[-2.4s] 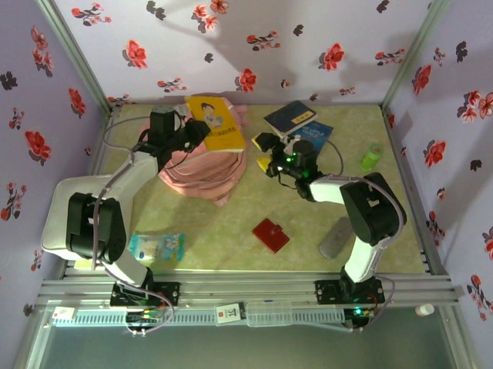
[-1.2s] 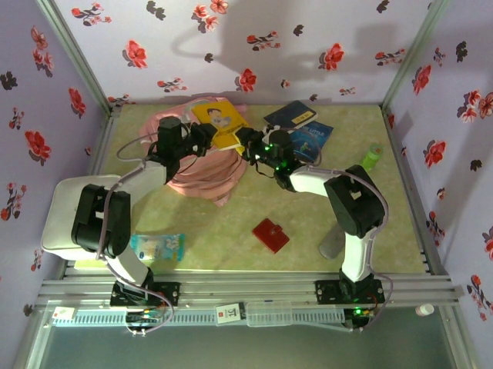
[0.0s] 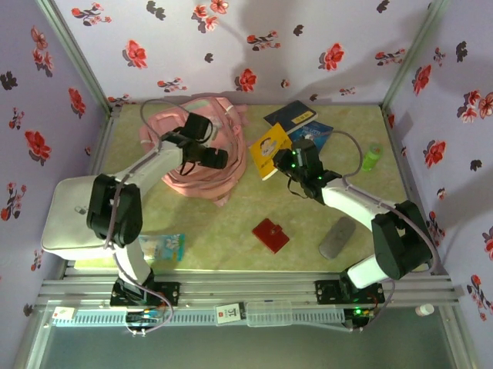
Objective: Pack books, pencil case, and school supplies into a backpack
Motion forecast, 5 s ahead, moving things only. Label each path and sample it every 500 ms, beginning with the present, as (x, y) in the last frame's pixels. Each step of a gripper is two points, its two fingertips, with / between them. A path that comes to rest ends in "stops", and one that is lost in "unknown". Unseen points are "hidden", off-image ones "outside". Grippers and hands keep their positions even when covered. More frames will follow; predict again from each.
yellow book: (271, 151) (272, 155) (272, 156) (272, 156) (272, 157) (267, 157) (260, 158) (253, 158) (235, 150) (220, 144) hidden
pink backpack: (196, 150) (196, 150) (196, 150) (196, 150) (196, 150) (198, 151) (201, 152) (204, 153) (208, 154) (211, 155) (213, 155)
left gripper: (226, 156)/(223, 164) (230, 165)/(223, 172) (224, 164)/(216, 173) (223, 164)/(218, 171) (223, 164)/(219, 169) (221, 158)/(218, 161) (219, 149)/(216, 153) (217, 141)/(214, 144) (218, 139)/(215, 142) stops
right gripper: (274, 159)/(276, 164) (275, 163)/(277, 168) (275, 163)/(277, 168) (275, 163)/(277, 168) (275, 164)/(277, 168) (271, 165)/(273, 169) (267, 166)/(269, 170) (262, 167)/(264, 171) (243, 157)/(245, 162) (226, 150)/(229, 155) (222, 150)/(225, 157)

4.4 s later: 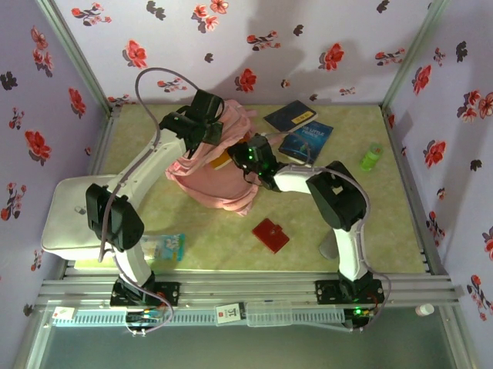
blue Little Prince book: (307, 141) (307, 141) (307, 141) (307, 141) (307, 141) (307, 142) (309, 159) (312, 175) (314, 184) (311, 184) (304, 187)
navy book with yellow label: (290, 118) (290, 118) (290, 118) (290, 118) (290, 118) (290, 118) (290, 124) (290, 128) stops
left gripper: (219, 138)/(216, 141) (220, 138)/(217, 141) (218, 136)/(215, 139) (216, 148)/(213, 154) (225, 148)/(223, 157) (230, 148)/(229, 158) (234, 149)/(232, 159) (251, 151)/(249, 160) (276, 153)/(275, 162) (293, 161)/(291, 170) (293, 169)/(285, 179)
right gripper: (228, 150)/(230, 155) (220, 151)/(223, 157) (227, 148)/(233, 160) (265, 156)/(270, 164) (277, 141)/(280, 146) (281, 136)/(284, 141) (289, 155)/(292, 159) (300, 164)/(303, 168) (311, 160)/(314, 165) (313, 169)/(316, 173) (311, 176)/(315, 180)

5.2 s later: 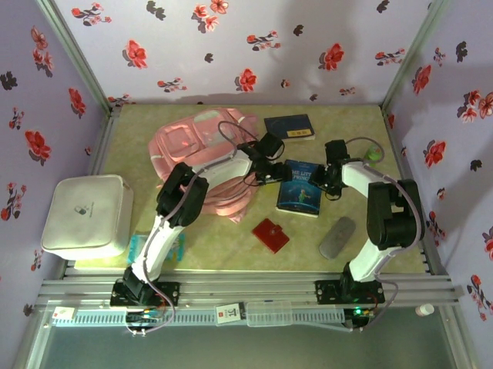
blue Little Prince book: (301, 188) (301, 188) (300, 187) (302, 185) (303, 183) (294, 175) (246, 140) (239, 137) (231, 133) (223, 130) (243, 128)
left gripper: (291, 172)/(280, 182) (291, 176)/(280, 184) (291, 178)/(279, 187) (287, 173)/(288, 181) (291, 171)/(291, 178) (279, 168)/(279, 173) (235, 141)/(233, 145) (229, 139)/(226, 143) (223, 137)/(220, 142) (216, 135)/(213, 140) (223, 140)/(220, 147)
right gripper: (310, 178)/(313, 183) (310, 182)/(313, 186) (310, 182)/(313, 186) (311, 182)/(314, 186) (310, 182)/(314, 187) (306, 177)/(313, 187) (297, 157)/(309, 174) (277, 151)/(286, 167) (257, 145)/(263, 161) (237, 139)/(240, 155) (255, 139)/(257, 150)

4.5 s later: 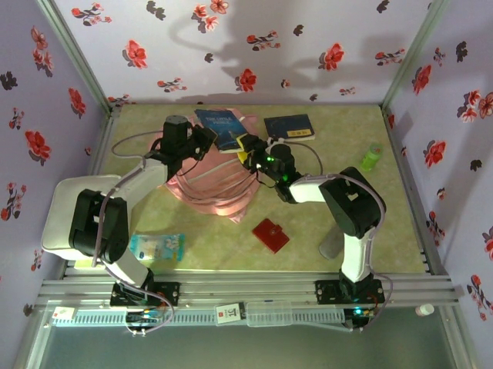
blue Little Prince book: (223, 130) (243, 128) (263, 125) (273, 133) (283, 140) (283, 140) (290, 141) (284, 148) (261, 158) (240, 157) (227, 149)
left gripper: (216, 135)/(213, 140) (223, 140)/(220, 147) (229, 144)/(227, 154) (235, 161)/(229, 170) (241, 178)/(231, 187) (240, 176)/(231, 184) (238, 172)/(234, 175) (233, 152)/(230, 156) (231, 144)/(228, 147) (231, 143)/(228, 146) (228, 140)/(225, 143)
right gripper: (237, 139)/(240, 155) (255, 139)/(257, 150) (272, 139)/(274, 145) (279, 146)/(282, 151) (287, 152)/(289, 158) (287, 154)/(289, 158) (293, 155)/(295, 160) (289, 160)/(292, 165) (271, 166)/(273, 171) (249, 162)/(251, 166) (234, 153)/(236, 159)

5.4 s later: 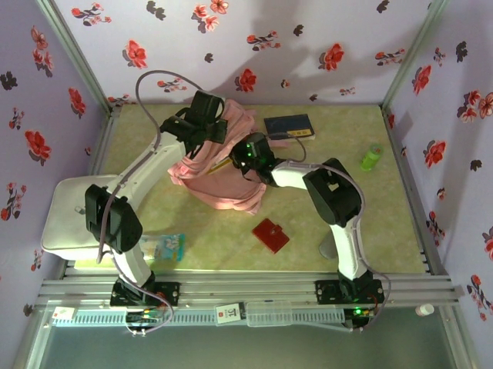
navy book with yellow label: (290, 128) (290, 128) (290, 128) (290, 128) (290, 128) (290, 133) (300, 153) (306, 168) (304, 170) (301, 181) (297, 191)
pink backpack: (213, 157) (210, 159) (207, 162) stops
left gripper: (223, 136)/(220, 139) (223, 143)/(221, 148) (223, 150)/(221, 158) (222, 155)/(221, 165) (222, 154)/(221, 164) (224, 153)/(223, 163) (230, 149)/(228, 158) (242, 143)/(241, 153) (259, 147)/(257, 157) (275, 159)/(270, 168) (290, 171)/(282, 179)
right gripper: (230, 151)/(232, 159) (249, 143)/(252, 150) (269, 136)/(271, 142) (283, 129)/(286, 134) (278, 128)/(281, 132) (282, 132)/(285, 136) (298, 147)/(301, 151) (306, 154)/(309, 158) (300, 149)/(303, 153) (303, 165)/(306, 168) (306, 180)/(309, 184)

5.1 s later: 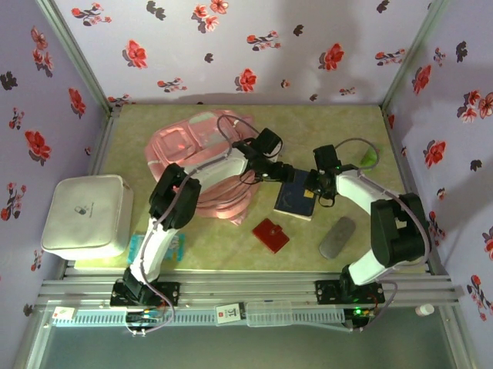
navy book with yellow label: (297, 193) (297, 193) (296, 192) (296, 191) (295, 189) (294, 189) (295, 188) (297, 187) (298, 186) (287, 169) (250, 144)
left gripper: (293, 173)/(285, 181) (292, 178)/(282, 186) (292, 181)/(280, 189) (291, 176)/(286, 184) (291, 171)/(291, 179) (290, 176)/(283, 184) (289, 180)/(279, 187) (291, 180)/(282, 187) (292, 181)/(285, 186) (281, 167)/(276, 172) (244, 145)/(240, 150)
right gripper: (307, 183)/(310, 187) (306, 185)/(309, 188) (306, 185)/(309, 189) (306, 185)/(309, 189) (306, 185)/(309, 189) (306, 185)/(309, 189) (306, 185)/(309, 189) (306, 184)/(309, 190) (306, 184)/(309, 190) (300, 176)/(308, 187) (286, 155)/(294, 172)

